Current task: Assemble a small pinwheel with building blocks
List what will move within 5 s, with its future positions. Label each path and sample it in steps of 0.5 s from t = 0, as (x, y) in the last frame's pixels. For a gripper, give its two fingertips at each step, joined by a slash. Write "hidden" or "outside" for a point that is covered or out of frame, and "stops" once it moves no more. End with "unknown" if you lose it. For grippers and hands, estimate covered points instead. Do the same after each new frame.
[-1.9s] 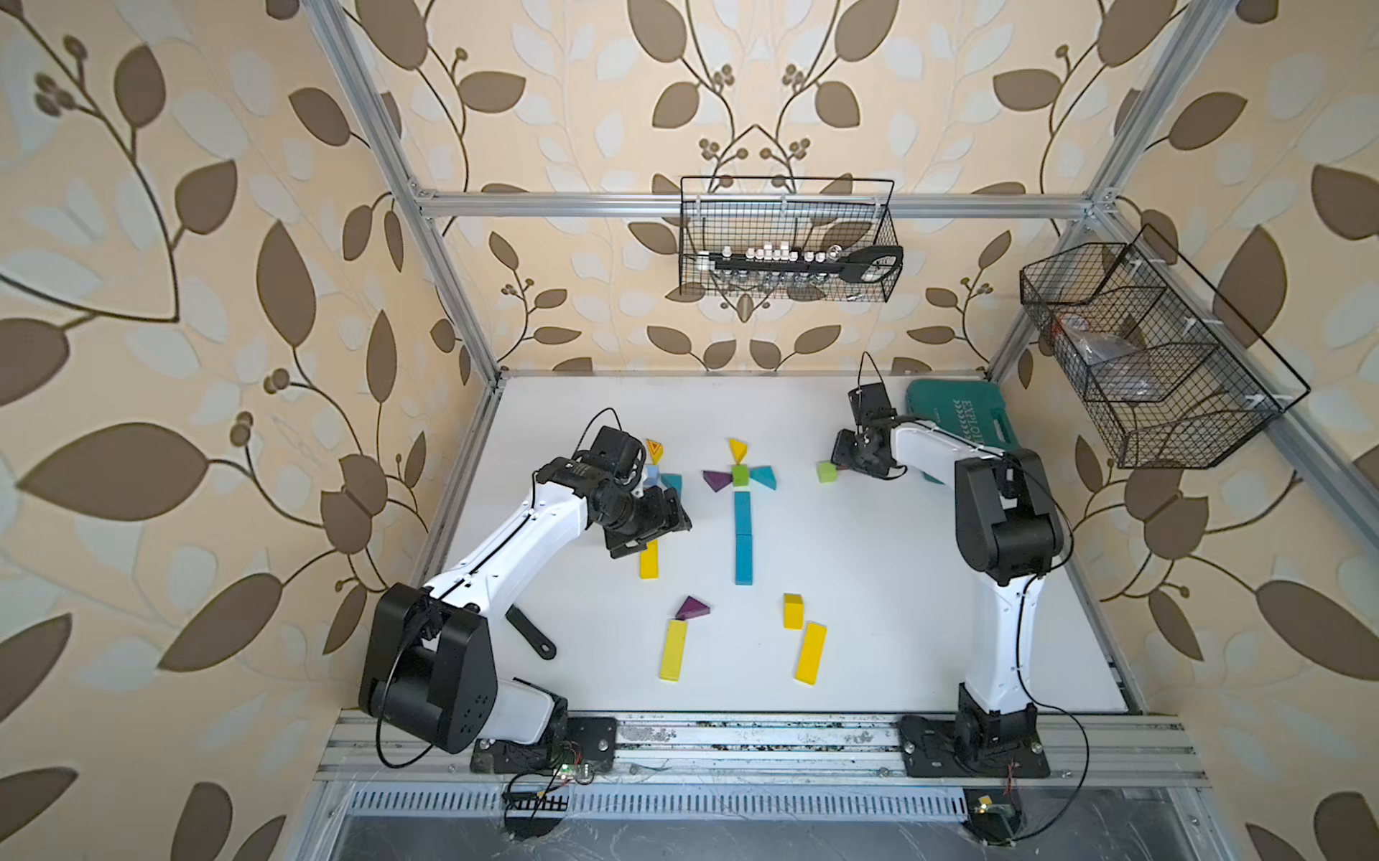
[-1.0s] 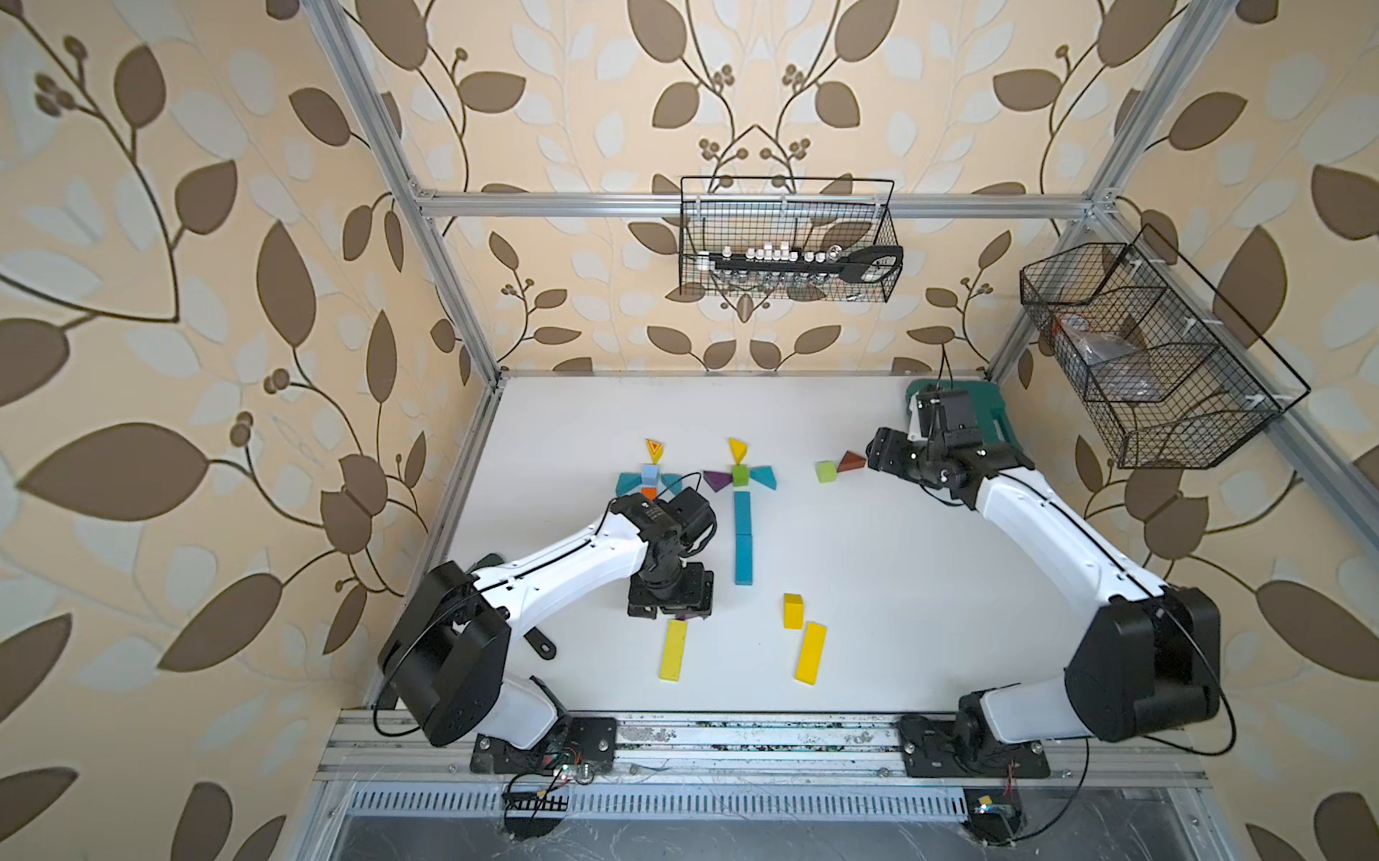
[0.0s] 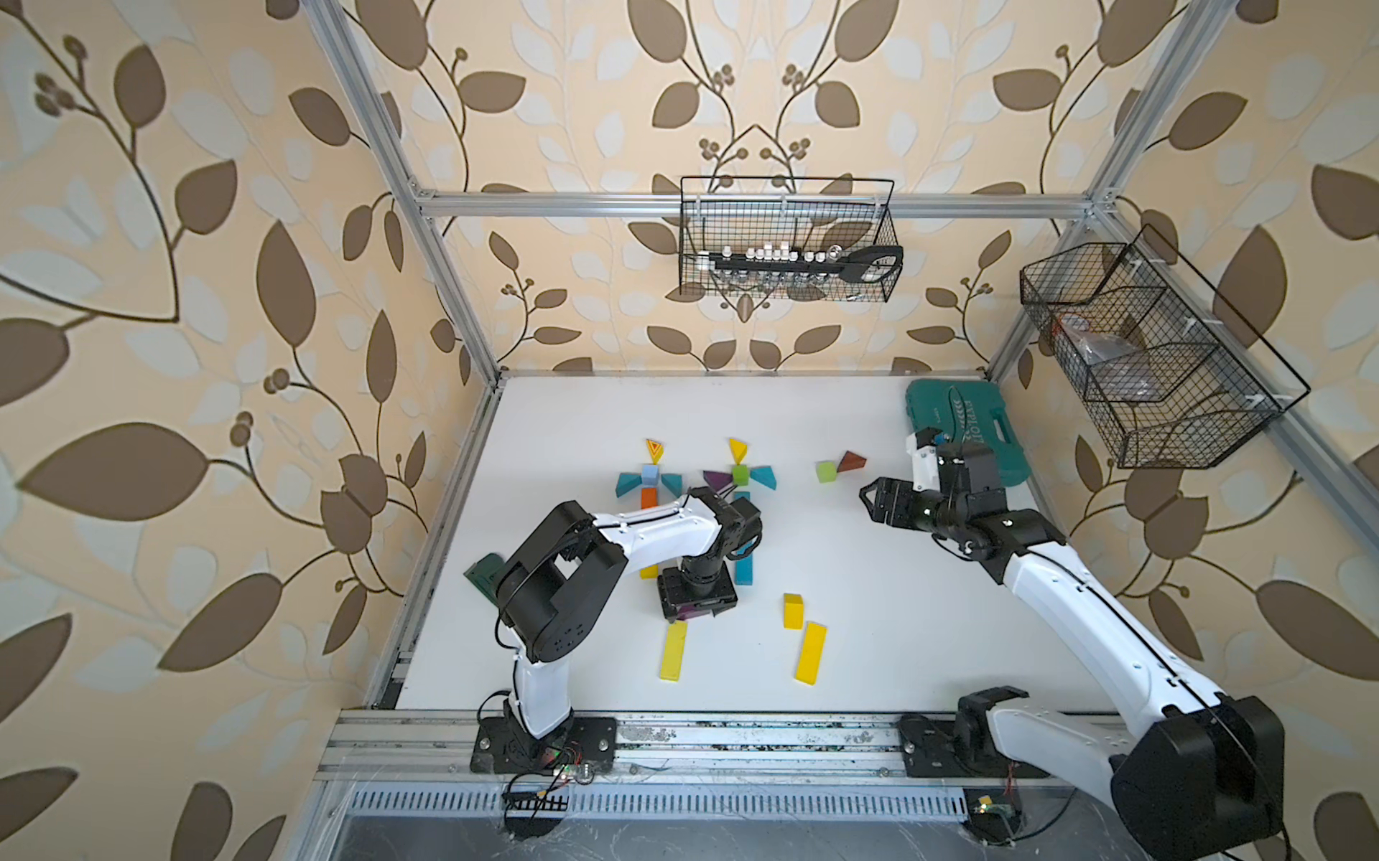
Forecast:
purple wedge block: (692, 609) (700, 606) hidden hidden hidden hidden hidden (776, 553) (776, 553) hidden (797, 519)
robot's left gripper: (674, 619)/(712, 611) (684, 614)/(715, 607) (686, 592)/(717, 593) (764, 509)/(793, 519) (780, 528)/(804, 543) (780, 535)/(804, 551) (773, 538)/(805, 558) (731, 505)/(783, 515) (602, 514)/(656, 495) (600, 525)/(654, 506) (671, 517)/(722, 507)
robot's right gripper: (860, 494)/(899, 500) (858, 496)/(896, 502) (860, 499)/(898, 504) (912, 498)/(950, 517) (915, 519)/(950, 542) (909, 520)/(945, 543) (899, 502)/(934, 521) (840, 526)/(875, 530) (775, 574)/(808, 557) (770, 562)/(788, 551) (789, 527)/(801, 527)

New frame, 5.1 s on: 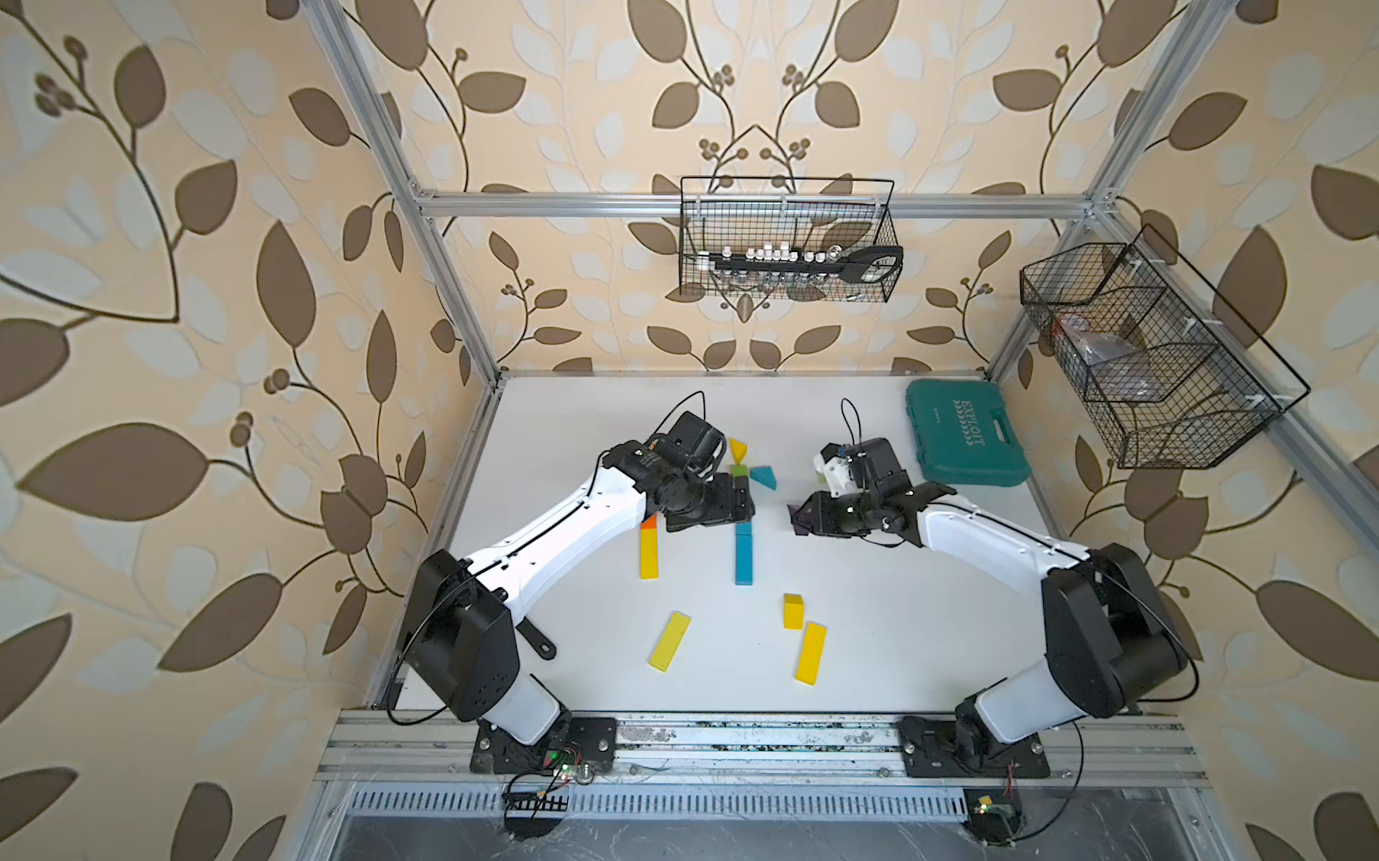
robot's left gripper: (702, 513)/(749, 505) (752, 502)/(791, 528) (782, 496)/(805, 522) (789, 507)/(802, 523) (785, 501)/(805, 527) (790, 505)/(808, 532) (791, 513)/(804, 533) (795, 516)/(808, 534) (790, 528)/(803, 544) (784, 518)/(801, 533) (795, 531)/(815, 551)
robot's right gripper: (794, 520)/(806, 521) (793, 501)/(800, 507) (794, 502)/(799, 509) (794, 503)/(798, 511) (794, 505)/(798, 513) (795, 509)/(798, 517) (794, 511)/(797, 520) (799, 510)/(806, 524) (809, 515)/(815, 525) (855, 523)/(871, 536) (863, 530)/(883, 544)

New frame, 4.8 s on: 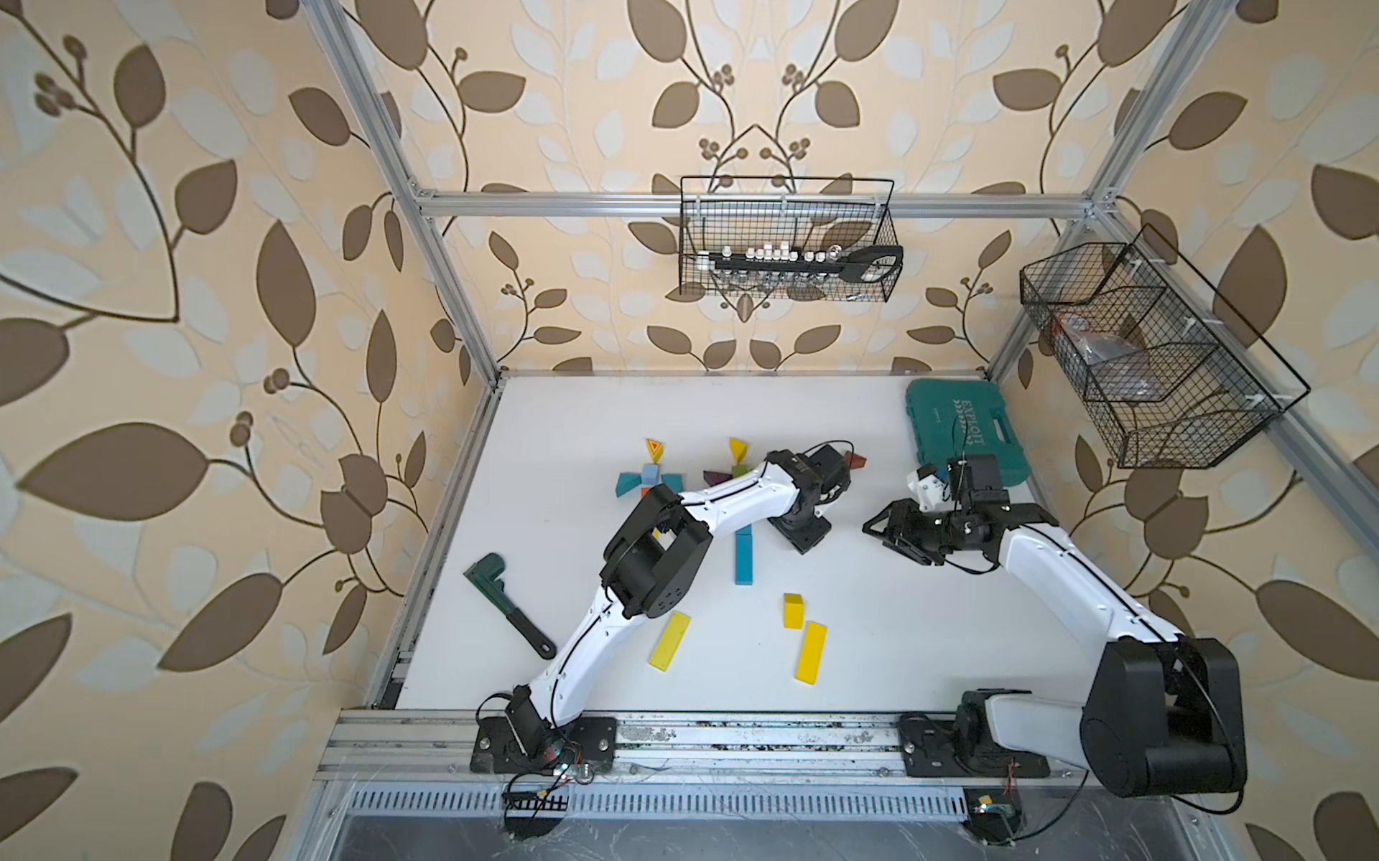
purple wedge block: hidden hidden hidden (804, 534) (804, 534) (804, 534) (807, 536) (810, 538) hidden hidden (830, 523)
robot's left gripper: (794, 530)/(810, 546) (794, 530)/(817, 552) (779, 534)/(811, 560) (701, 513)/(753, 536) (662, 519)/(717, 539) (661, 519)/(716, 538) (709, 511)/(760, 536) (740, 514)/(784, 545) (741, 514)/(784, 546) (725, 511)/(771, 539) (708, 510)/(755, 534)
robot's right gripper: (864, 529)/(882, 542) (862, 532)/(882, 545) (848, 535)/(873, 547) (805, 543)/(831, 531) (799, 543)/(817, 524) (801, 538)/(808, 529) (790, 541)/(801, 542) (800, 538)/(818, 544) (820, 538)/(833, 540) (807, 545)/(819, 546) (812, 525)/(825, 527)

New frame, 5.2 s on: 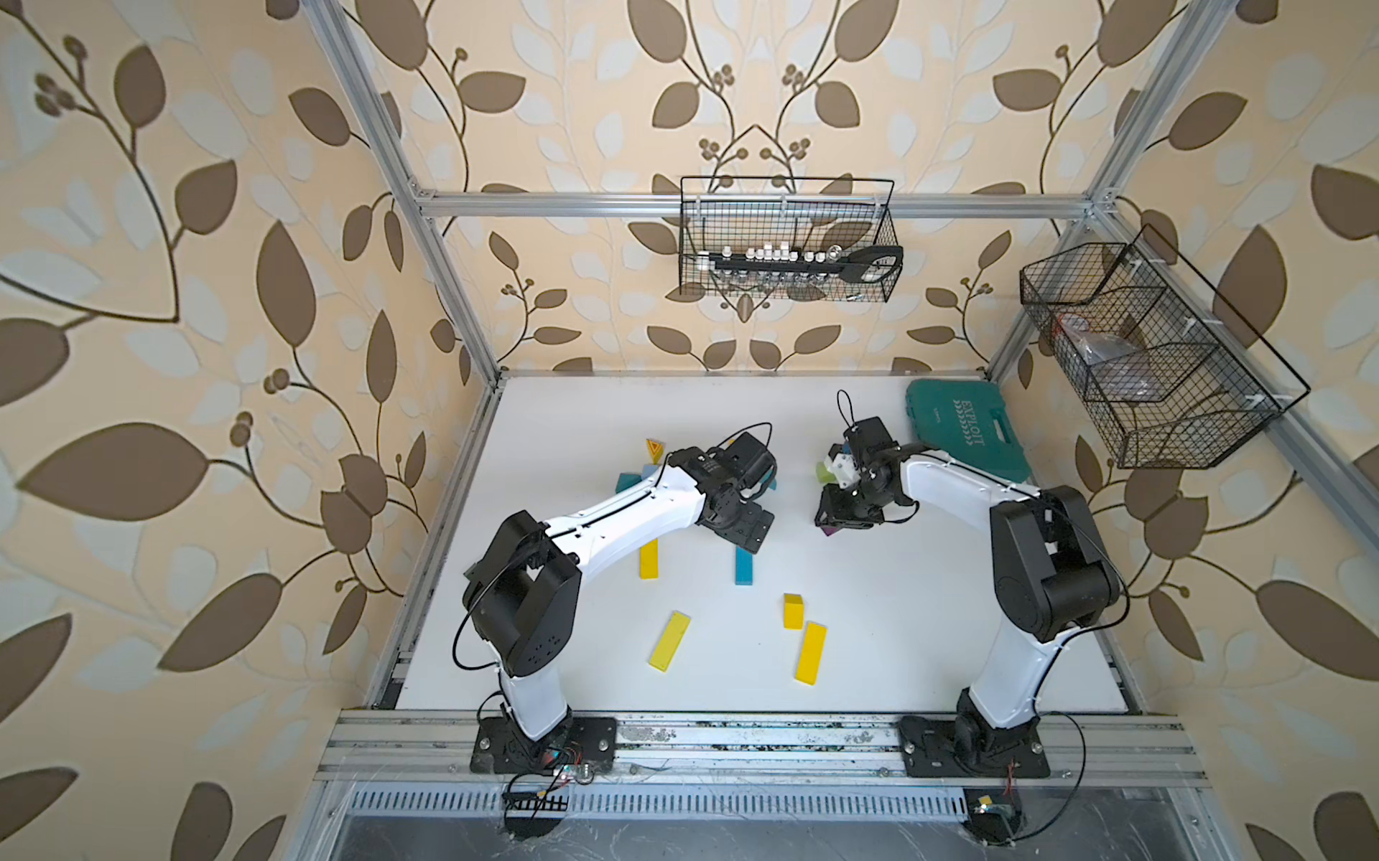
purple wedge block: (830, 523) hidden (831, 522) (820, 518) (819, 514) (799, 514) (792, 516) (805, 518) (819, 521) hidden hidden
robot's right gripper: (817, 523)/(834, 524) (828, 527)/(846, 529) (827, 524)/(848, 527) (835, 522)/(859, 523) (823, 523)/(845, 526) (793, 510)/(815, 510) (779, 509)/(799, 506) (792, 497)/(798, 496) (808, 506)/(829, 502) (808, 532)/(834, 526) (808, 533)/(829, 529)

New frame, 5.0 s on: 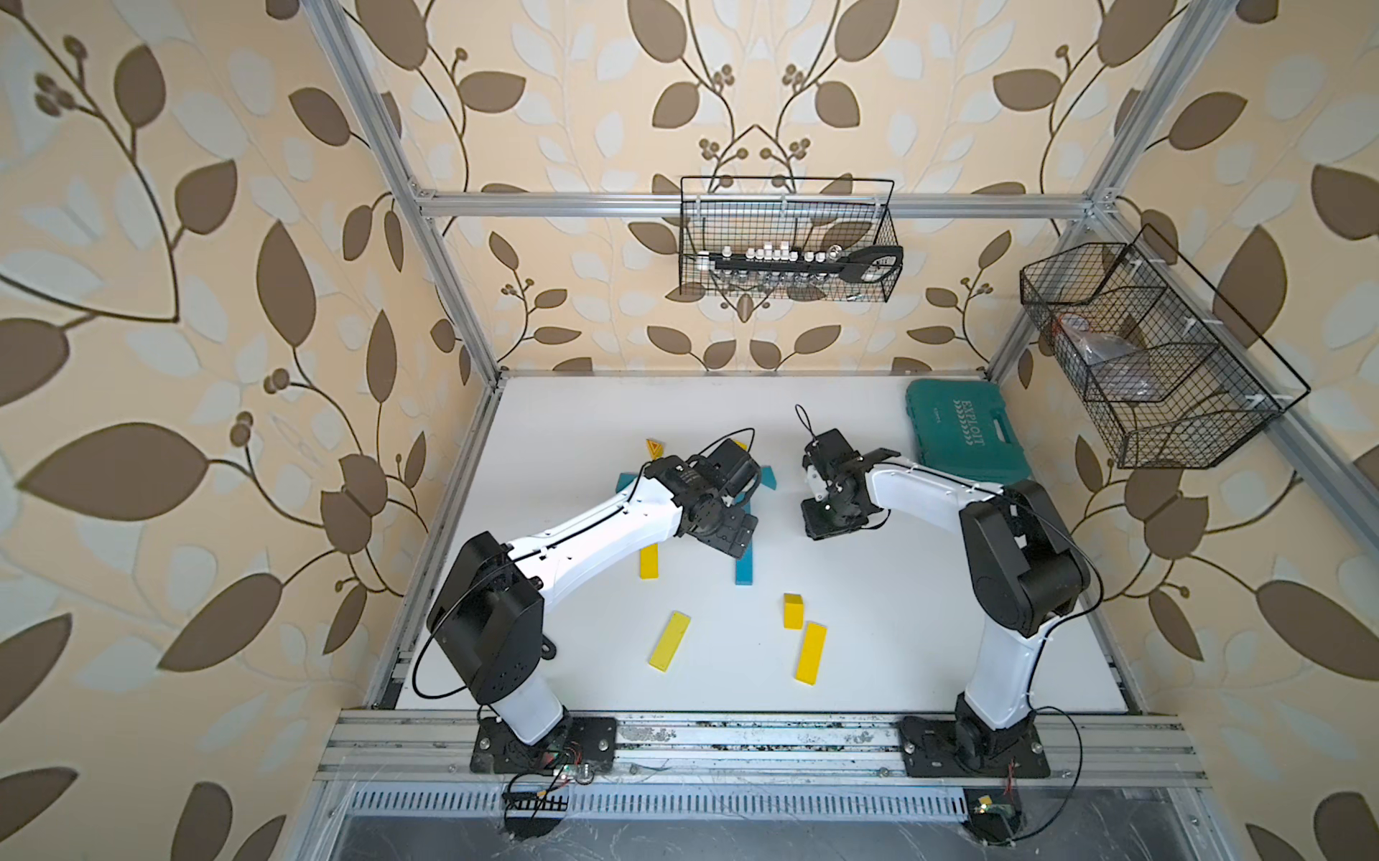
robot's left gripper: (689, 512)/(739, 535) (684, 510)/(733, 532) (679, 513)/(728, 535) (674, 506)/(725, 528) (668, 506)/(719, 528) stops
robot's right gripper: (808, 533)/(829, 529) (801, 519)/(818, 514) (798, 523)/(818, 515) (803, 525)/(815, 520) (797, 512)/(807, 506) (798, 488)/(804, 478) (800, 482)/(802, 472) (799, 484)/(799, 473) (801, 483)/(800, 468) (801, 478)/(801, 457) (820, 448)/(848, 405)

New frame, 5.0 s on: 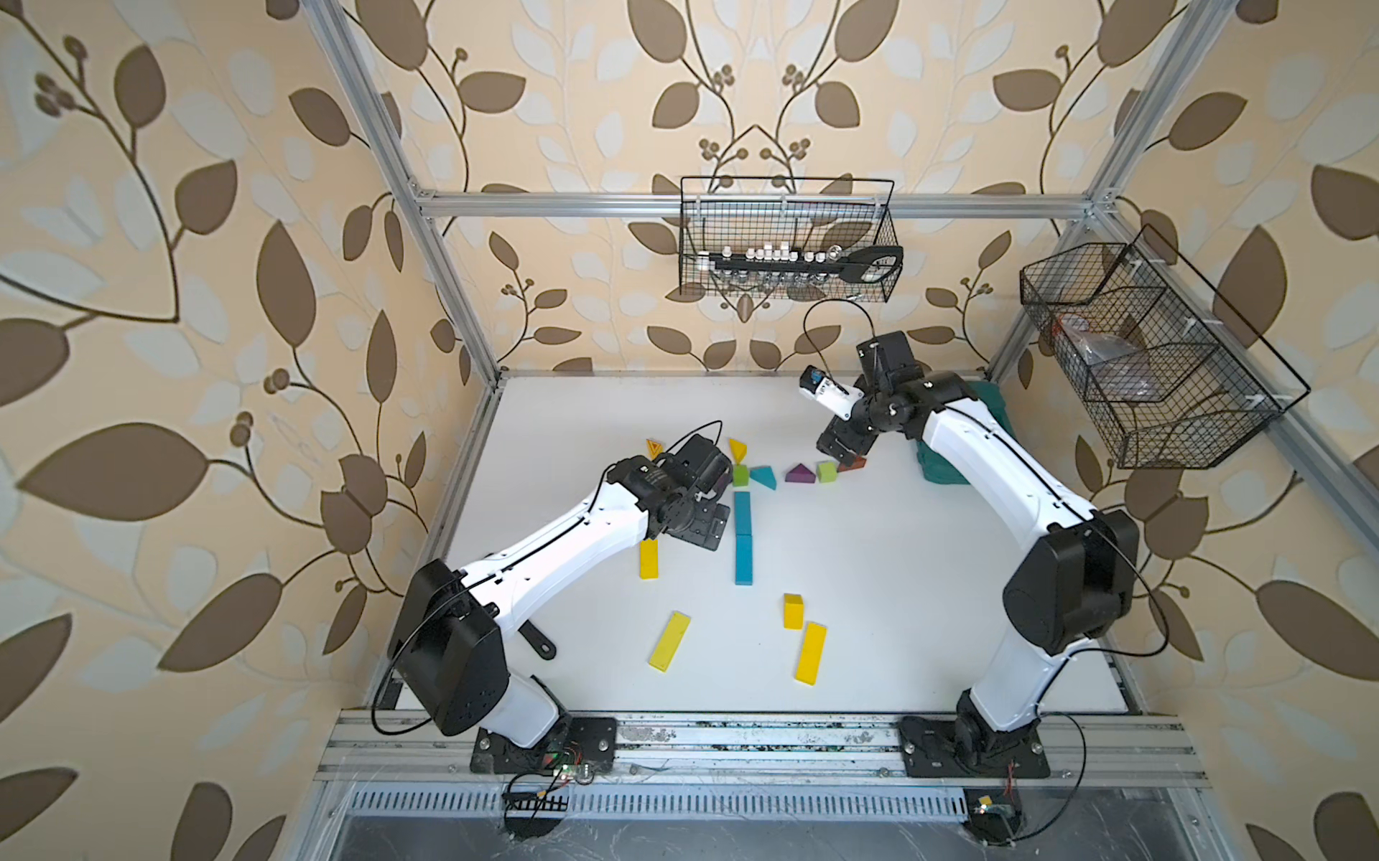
small yellow wedge block: (793, 611) (793, 611) hidden hidden (784, 573) (784, 553) hidden hidden hidden hidden hidden
robot's left gripper: (657, 504)/(710, 522) (621, 504)/(678, 510) (613, 511)/(671, 515) (616, 513)/(674, 516) (675, 512)/(728, 526) (732, 505)/(779, 527) (763, 514)/(792, 556) (774, 526)/(790, 557) (778, 530)/(792, 558) stops
robot's right gripper: (820, 448)/(848, 405) (795, 561)/(840, 542) (785, 615)/(824, 603) (784, 618)/(801, 613) (780, 571)/(792, 571) (779, 544)/(785, 549) (780, 546)/(783, 554) (782, 544)/(785, 552) (785, 546)/(788, 554) (794, 542)/(800, 556) (865, 526)/(884, 544)

